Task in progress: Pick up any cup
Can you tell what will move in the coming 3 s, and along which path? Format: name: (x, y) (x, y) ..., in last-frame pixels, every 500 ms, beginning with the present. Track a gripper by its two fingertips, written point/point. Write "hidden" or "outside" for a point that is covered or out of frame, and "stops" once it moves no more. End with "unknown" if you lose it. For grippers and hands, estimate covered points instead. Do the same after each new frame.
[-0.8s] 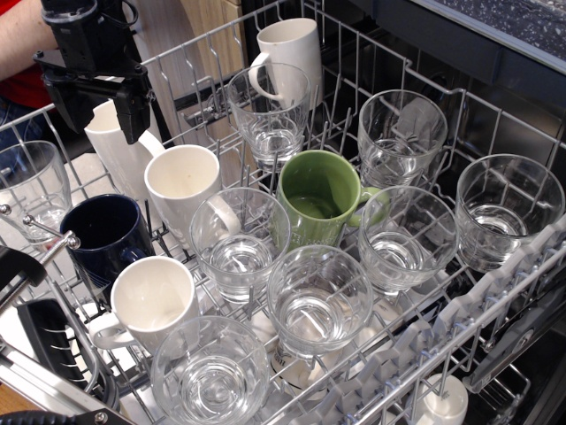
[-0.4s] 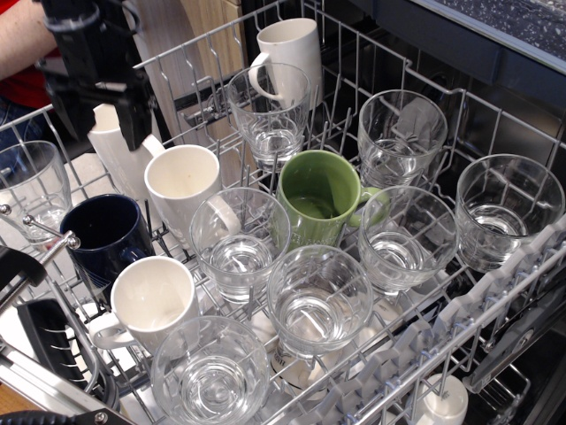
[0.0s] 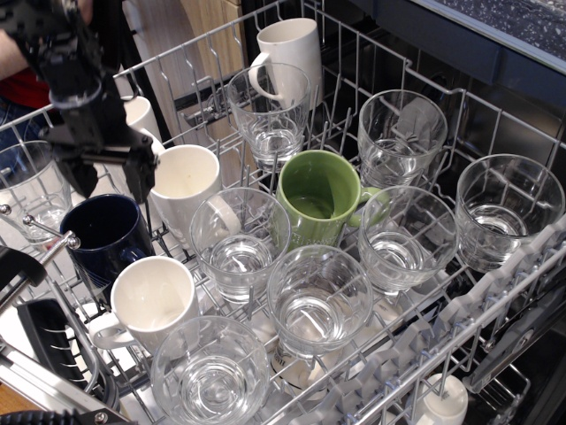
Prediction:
dark blue mug: (110, 245) (110, 245) (110, 245) (110, 245) (109, 246) (104, 235) (108, 200)
black gripper: (87, 196)/(141, 201) (97, 219)/(153, 225) (107, 241)/(161, 247) (125, 249)/(157, 253) (136, 250)/(149, 252) (132, 233)/(144, 236) (137, 193)/(149, 197)

